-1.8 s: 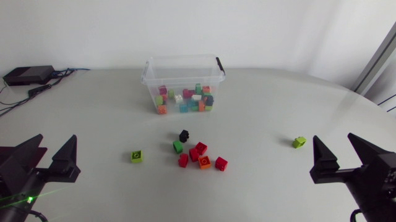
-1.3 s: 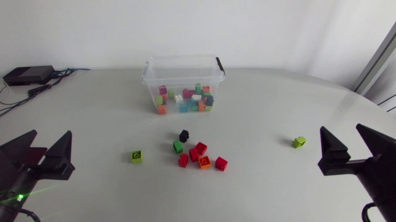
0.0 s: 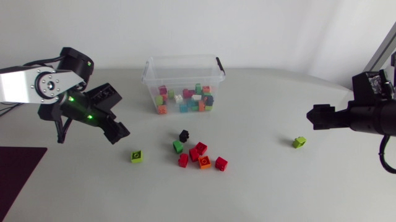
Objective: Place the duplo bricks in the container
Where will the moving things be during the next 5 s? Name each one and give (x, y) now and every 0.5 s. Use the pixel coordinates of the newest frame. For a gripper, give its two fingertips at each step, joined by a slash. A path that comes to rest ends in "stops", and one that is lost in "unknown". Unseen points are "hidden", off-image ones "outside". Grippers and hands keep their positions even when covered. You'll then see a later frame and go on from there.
lime green duplo brick: (137, 156) (137, 156) (137, 156) (136, 153) (138, 119) (144, 89) (151, 70) (161, 64) (178, 87) (186, 102) (186, 102)
lime green duplo brick: (299, 142) (299, 142) (299, 142) (299, 142) (299, 142) (299, 142) (296, 140) (278, 121) (252, 94) (230, 77) (216, 70)
robot's left gripper: (116, 120)/(130, 138) (131, 145)/(132, 165) (137, 156)/(135, 171) (136, 153)/(136, 160) (139, 121)/(140, 128) (142, 84)/(145, 90) (152, 73)/(155, 77) (163, 69)/(168, 72) (159, 59)/(172, 67) (141, 51)/(157, 64) (143, 96)/(152, 116)
robot's right gripper: (303, 119)/(334, 118) (297, 129)/(323, 121) (294, 130)/(317, 123) (292, 138)/(312, 132) (293, 140)/(310, 134) (292, 145)/(304, 141) (293, 145)/(300, 142) (274, 123)/(281, 120) (247, 96)/(255, 92) (226, 75)/(233, 72) (211, 69)/(218, 66)

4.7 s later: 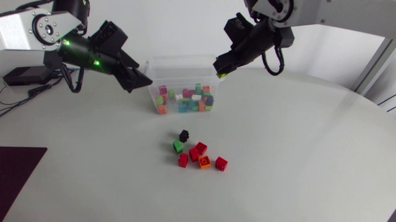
lime green duplo brick: (222, 73) (212, 68) (204, 61) (204, 78) (205, 96) (203, 97) stops
green duplo brick: (178, 146) (178, 146) (178, 146) (178, 146) (178, 146) (178, 146) (178, 147) hidden (169, 118) (165, 92) (165, 74)
robot's left gripper: (140, 68)/(153, 86) (145, 104)/(153, 125) (146, 110)/(154, 131) (147, 114)/(154, 136) (154, 121)/(159, 144) (165, 138)/(168, 160) (175, 134)/(179, 153) (177, 146)/(179, 155) (169, 129)/(172, 136) (164, 93)/(168, 98) (162, 67)/(167, 72)
robot's right gripper: (218, 75)/(225, 72) (208, 70)/(215, 67) (201, 63)/(208, 60) (190, 49)/(197, 46) (193, 53)/(213, 46) (216, 62)/(239, 55) (227, 89)/(249, 81) (226, 118)/(247, 106) (221, 152)/(238, 132) (219, 176)/(232, 156) (218, 177)/(227, 163)

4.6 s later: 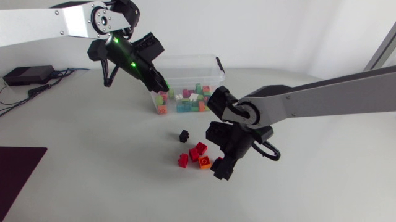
green duplo brick: (165, 85) (165, 71) (166, 57) (171, 81) (178, 98) (174, 102) stops
red duplo brick: (221, 163) hidden hidden hidden (213, 117) (209, 75) (205, 67) (200, 63) (199, 57) (199, 59) (192, 99)
robot's left gripper: (164, 87)/(168, 92) (161, 65)/(166, 69) (164, 58)/(170, 62) (161, 47)/(168, 50) (155, 46)/(172, 54) (146, 69)/(161, 85) (162, 110)/(167, 133) (166, 127)/(169, 151) (166, 134)/(168, 159) (167, 137)/(167, 163) (174, 147)/(172, 173)
robot's right gripper: (219, 177)/(231, 158) (218, 175)/(225, 164) (220, 165)/(223, 160) (217, 150)/(220, 145) (212, 124)/(216, 119) (204, 80)/(209, 77) (201, 71)/(206, 68) (196, 67)/(201, 65) (195, 60)/(200, 58) (189, 57)/(201, 53) (200, 55)/(221, 48)

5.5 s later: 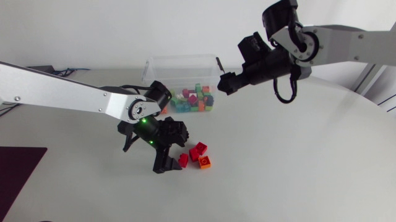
red duplo brick: (183, 160) (183, 160) (175, 143) (166, 127) (160, 105) (159, 77) (159, 54) (165, 61) (171, 104) (170, 107) (170, 107)
orange duplo brick: (204, 162) (204, 162) (204, 162) (204, 162) (205, 160) (207, 153) (209, 143) (212, 121) (213, 94) (209, 71) (203, 61)
robot's left gripper: (184, 149)/(180, 173) (187, 157)/(184, 173) (180, 159)/(179, 167) (168, 135)/(168, 143) (161, 102)/(162, 110) (159, 64)/(163, 71) (159, 53)/(164, 58) (165, 50)/(171, 54) (157, 51)/(173, 62) (167, 91)/(174, 112) (181, 119)/(181, 140)
robot's right gripper: (216, 92)/(237, 83) (211, 120)/(232, 107) (199, 154)/(218, 140) (196, 165)/(215, 152) (198, 170)/(214, 159) (203, 167)/(209, 162) (205, 147)/(212, 143) (207, 130)/(215, 126) (207, 100)/(215, 98) (203, 78)/(211, 76) (196, 64)/(203, 62)

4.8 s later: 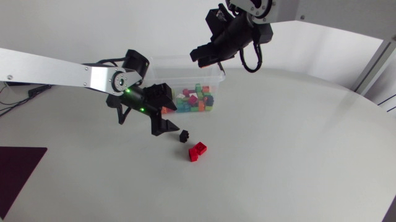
orange duplo brick: (205, 62) (200, 60) (197, 59) hidden (204, 100) (204, 100) (204, 100) (204, 100) (204, 100) (204, 100) hidden
black duplo brick: (184, 136) (184, 136) (184, 136) (184, 138) (177, 135) (171, 100) (171, 64) (171, 57) (170, 57) hidden hidden
robot's left gripper: (177, 112)/(179, 133) (184, 119)/(182, 140) (186, 126)/(182, 147) (187, 137)/(183, 149) (179, 139)/(177, 146) (171, 97)/(171, 105) (170, 62)/(174, 68) (170, 56)/(175, 61) (168, 55)/(176, 62) (157, 49)/(172, 62) (150, 49)/(166, 63)
robot's right gripper: (199, 68)/(207, 66) (192, 65)/(200, 63) (192, 65)/(200, 63) (190, 64)/(201, 62) (194, 68)/(215, 63) (207, 89)/(230, 82) (206, 118)/(226, 106) (208, 141)/(225, 129) (204, 149)/(220, 136) (202, 153)/(218, 139) (200, 155)/(216, 139)

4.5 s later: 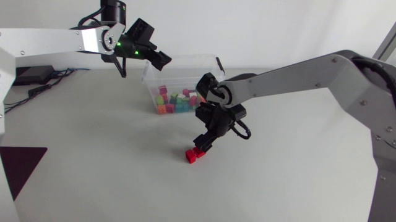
red duplo brick: (199, 151) (200, 152) (200, 152) (201, 152) (204, 149) (210, 142) (222, 125) (228, 108) (229, 87) (222, 74) (212, 68)
red duplo brick: (191, 156) (190, 156) (190, 156) (190, 156) (188, 154) (187, 152) (187, 153) (187, 154) (189, 155) hidden (175, 126)
robot's left gripper: (157, 49)/(172, 62) (150, 49)/(166, 63) (146, 77)/(158, 96) (144, 94)/(154, 115) (147, 100)/(155, 123) (162, 124)/(168, 147) (169, 137)/(179, 158) (178, 141)/(190, 159) (182, 151)/(191, 163) (179, 149)/(184, 155) (165, 126)/(171, 132)
robot's right gripper: (202, 153)/(218, 139) (200, 155)/(216, 139) (200, 164)/(216, 147) (196, 161)/(212, 146) (198, 158)/(209, 149) (207, 151)/(213, 146) (221, 128)/(227, 125) (224, 113)/(232, 110) (224, 94)/(232, 91) (216, 80)/(224, 78) (205, 74)/(213, 72)

